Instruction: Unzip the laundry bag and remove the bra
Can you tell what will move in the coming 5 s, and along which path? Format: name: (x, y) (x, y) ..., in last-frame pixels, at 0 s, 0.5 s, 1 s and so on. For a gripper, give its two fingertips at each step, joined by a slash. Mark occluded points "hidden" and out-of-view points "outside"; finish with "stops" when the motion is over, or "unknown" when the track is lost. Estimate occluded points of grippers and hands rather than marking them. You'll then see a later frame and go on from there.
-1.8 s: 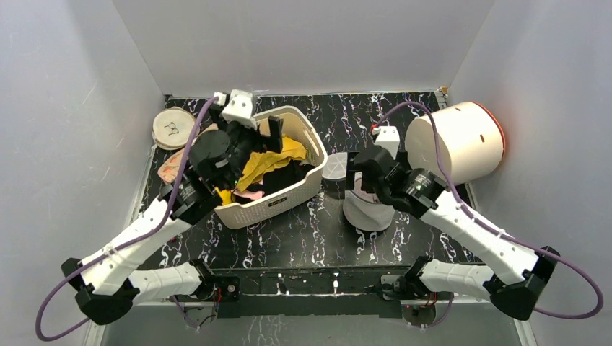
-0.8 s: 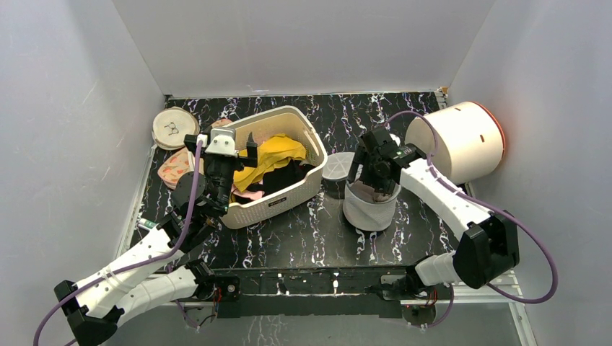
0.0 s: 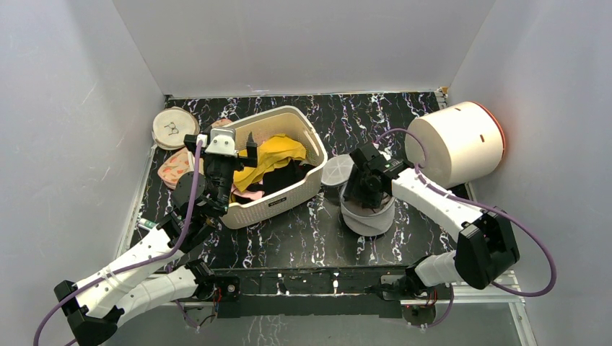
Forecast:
taupe bra: (368, 203) (378, 202) (382, 199) (379, 201) (373, 204) (374, 200) (374, 200) (375, 204) (377, 205) (367, 197) (364, 193)
robot's left gripper: (214, 126)/(250, 131) (215, 126)/(252, 131) (218, 126)/(255, 132) (232, 132)/(266, 139) (297, 167)/(312, 175) (326, 201)/(337, 205) (335, 204)/(348, 206) (343, 203)/(359, 205) (348, 205)/(359, 206) (331, 198)/(344, 200) (340, 186)/(356, 188)
robot's right gripper: (349, 200)/(362, 204) (363, 198)/(363, 198) (371, 193)/(371, 193) (368, 194)/(368, 194) (356, 202)/(367, 203) (363, 191)/(374, 192) (357, 188)/(367, 189) (361, 197)/(369, 198) (366, 200)/(366, 200) (359, 199)/(359, 199) (358, 186)/(358, 186)

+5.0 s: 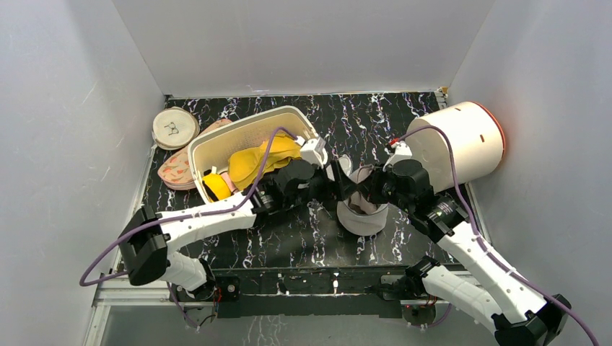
taupe bra: (363, 192) (365, 177) (359, 133) (334, 140) (310, 151) (285, 162) stops
robot's left gripper: (340, 185)/(357, 185) (325, 182)/(347, 184) (269, 171)/(293, 176) (243, 169)/(269, 173) (231, 169)/(257, 172) (238, 170)/(264, 173) (253, 171)/(279, 175) (294, 176)/(320, 183) (348, 179)/(365, 187) (369, 187)/(374, 193) (361, 186)/(367, 195)
robot's right gripper: (358, 186)/(358, 186) (368, 167)/(368, 167) (360, 123)/(360, 123) (306, 98)/(306, 98) (258, 146)/(273, 141) (328, 139)/(356, 132) (386, 179)/(410, 189) (379, 195)/(390, 200) (376, 205)/(376, 205) stops

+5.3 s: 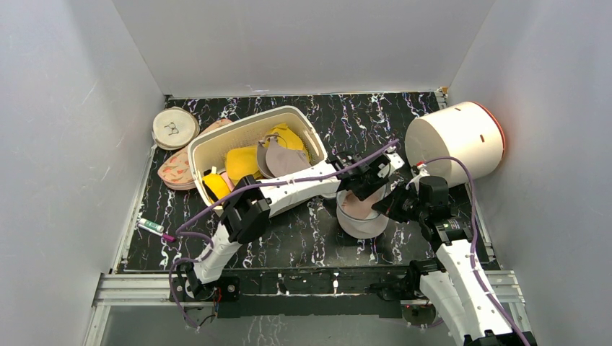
taupe bra: (284, 162) (284, 162) (284, 162) (284, 162) (284, 162) (284, 163) (279, 167) (273, 173) stops
pale pink bra: (361, 207) (361, 206) (351, 192) (352, 177) (318, 146) (294, 145) (281, 142) (258, 158) stops
robot's left gripper: (361, 187)/(365, 193) (362, 185)/(362, 185) (364, 144)/(364, 144) (372, 108)/(372, 108) (302, 57)/(302, 57) (217, 110)/(217, 110) (199, 131)/(199, 131) (184, 158)/(184, 158) (194, 166)/(196, 166) (183, 147)/(215, 140) (190, 106)/(223, 102)
robot's right gripper: (374, 206)/(374, 206) (376, 205)/(376, 205) (378, 202)/(378, 202) (380, 205)/(380, 205) (382, 205)/(382, 205) (381, 203)/(381, 203) (381, 199)/(381, 199) (382, 194)/(382, 194) (384, 184)/(385, 185) (385, 159)/(402, 162) (318, 196)/(337, 184)

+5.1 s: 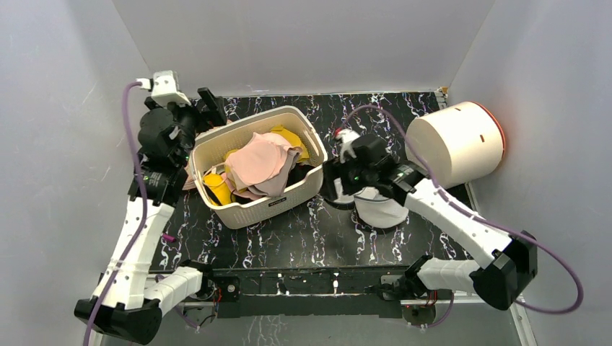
white mesh laundry bag: (365, 196) (365, 196) (365, 195) (365, 193) (369, 190) (376, 189) (374, 180) (362, 174) (356, 178) (356, 192) (356, 199)
robot's left gripper: (188, 102)/(221, 97) (185, 120)/(218, 115) stops
robot's right gripper: (323, 191)/(342, 182) (339, 218)/(347, 190) (337, 207)/(336, 184) (334, 204)/(333, 185) (332, 194)/(332, 184) (342, 176)/(342, 176) (360, 152)/(360, 152) (357, 123)/(357, 123) (360, 142)/(360, 142) (372, 170)/(372, 170) (376, 193)/(376, 193)

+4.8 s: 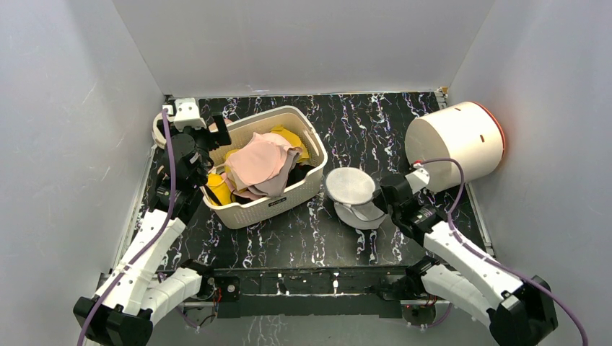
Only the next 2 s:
robot's left gripper: (186, 122)/(219, 118) (186, 122)/(220, 118) (186, 130)/(219, 124) (183, 94)/(216, 85) (162, 108)/(197, 106)
robot's right gripper: (376, 193)/(376, 193) (377, 202)/(379, 203) (370, 160)/(394, 169) (386, 144)/(416, 144) (390, 134)/(423, 127)

